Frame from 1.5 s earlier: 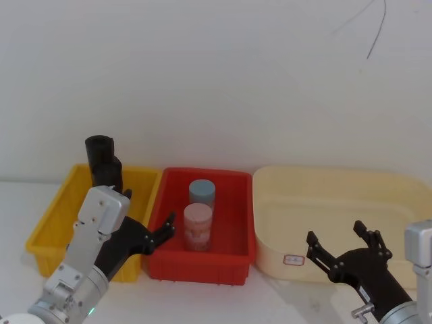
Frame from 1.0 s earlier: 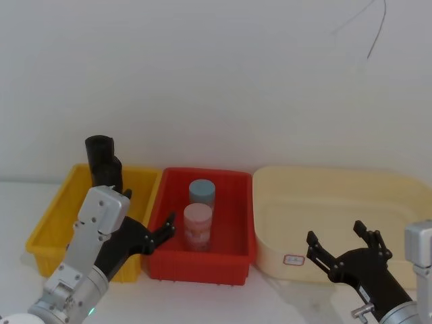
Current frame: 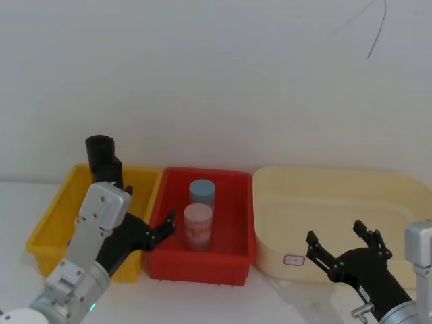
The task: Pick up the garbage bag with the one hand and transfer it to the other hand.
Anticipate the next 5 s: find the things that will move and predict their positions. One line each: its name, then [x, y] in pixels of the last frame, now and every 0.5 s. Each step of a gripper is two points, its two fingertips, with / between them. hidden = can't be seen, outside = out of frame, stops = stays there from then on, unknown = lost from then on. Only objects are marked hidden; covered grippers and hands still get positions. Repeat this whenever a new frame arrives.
robot's left gripper: [134, 188]/[176, 212] [137, 174]/[179, 197] [116, 196]/[161, 216] [80, 209]/[125, 229] [70, 196]/[113, 218] [61, 191]/[102, 213] [65, 187]/[103, 209] [82, 182]/[116, 204] [89, 178]/[123, 199] [102, 174]/[135, 195] [110, 173]/[142, 194]
robot's right gripper: [310, 234]/[355, 223] [299, 228]/[343, 213] [273, 223]/[316, 203] [243, 207]/[283, 185] [215, 207]/[252, 184] [194, 214]/[230, 191] [184, 219]/[220, 198] [183, 218]/[218, 199] [183, 218]/[218, 199] [183, 220]/[218, 201] [182, 222]/[216, 204]

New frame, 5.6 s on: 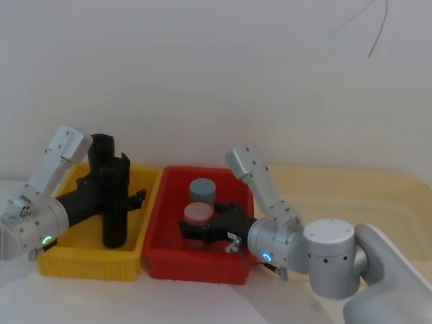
black garbage bag roll: [115, 202] [115, 202] [115, 202] [116, 202] [117, 202] [117, 202] [117, 202] [117, 202] [117, 202] [121, 192] [127, 169]
pink-lidded toothpick jar: [198, 227] [198, 227] [198, 227] [199, 224] [200, 223] [208, 213] [240, 181] [290, 155] [336, 156] [360, 191] [363, 210]
robot's left gripper: [114, 174]/[145, 194] [114, 174]/[146, 194] [115, 174]/[146, 194] [117, 175]/[144, 192] [123, 178]/[139, 189] [123, 179]/[138, 188] [123, 179]/[138, 188] [123, 179]/[138, 188] [123, 179]/[138, 188] [127, 171]/[141, 181] [137, 142]/[151, 154]
robot's right gripper: [180, 224]/[213, 205] [180, 225]/[212, 206] [180, 225]/[209, 208] [184, 223]/[205, 210] [184, 223]/[204, 210] [189, 210]/[211, 197] [223, 174]/[248, 161] [272, 147]/[300, 136] [321, 146]/[350, 138] [345, 161]/[387, 154] [353, 167]/[396, 162]

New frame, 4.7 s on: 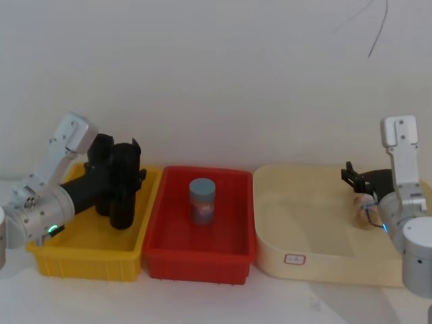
black garbage bag roll: [124, 186] [128, 159] [135, 136] [154, 132] [169, 131] [178, 137] [171, 146] [169, 138] [182, 137] [195, 136] [205, 136]
robot's left gripper: [132, 162]/[145, 172] [137, 129]/[151, 141] [143, 111]/[157, 124] [165, 108]/[177, 121] [180, 107]/[192, 120] [190, 114]/[201, 128] [183, 123]/[193, 137] [179, 113]/[190, 127] [194, 112]/[205, 125] [208, 112]/[219, 125] [216, 111]/[227, 123]
robot's right gripper: [349, 165]/[393, 158] [354, 168]/[397, 163] [352, 166]/[396, 160] [338, 156]/[381, 147] [312, 155]/[354, 141] [271, 168]/[309, 148] [236, 176]/[270, 152] [216, 177]/[248, 152] [209, 177]/[241, 153] [210, 175]/[242, 151] [211, 171]/[243, 148]

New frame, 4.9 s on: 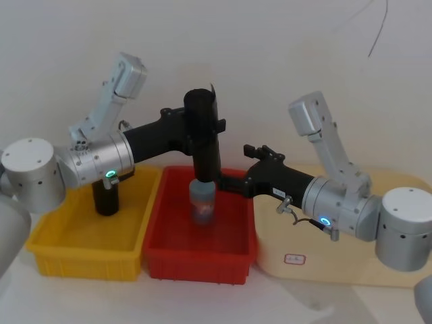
black garbage bag roll: [204, 136] [211, 135] [216, 135] stops
robot's left gripper: [214, 111]/[225, 124] [222, 110]/[233, 122] [227, 111]/[238, 123] [229, 113]/[239, 125] [227, 113]/[238, 125] [227, 113]/[238, 125] [228, 112]/[239, 124] [228, 112]/[239, 124] [228, 112]/[239, 124] [228, 112]/[239, 124] [223, 106]/[245, 130]
robot's right gripper: [211, 172]/[243, 148] [208, 170]/[240, 147] [205, 167]/[237, 144] [201, 164]/[232, 142] [196, 162]/[227, 141] [194, 159]/[225, 139] [191, 159]/[222, 140] [193, 156]/[216, 142] [195, 155]/[213, 144] stops

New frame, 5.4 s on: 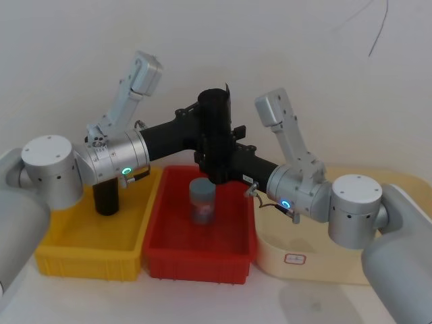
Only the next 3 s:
black garbage bag roll: [217, 136] [238, 125] [279, 114] [321, 121] [341, 132] [319, 164] [297, 191]
robot's right gripper: [196, 155]/[213, 144] [216, 142]/[234, 133] [256, 128]/[276, 122] [299, 132]/[320, 130] [319, 139]/[341, 137] [317, 141]/[355, 138] [318, 141]/[358, 138]

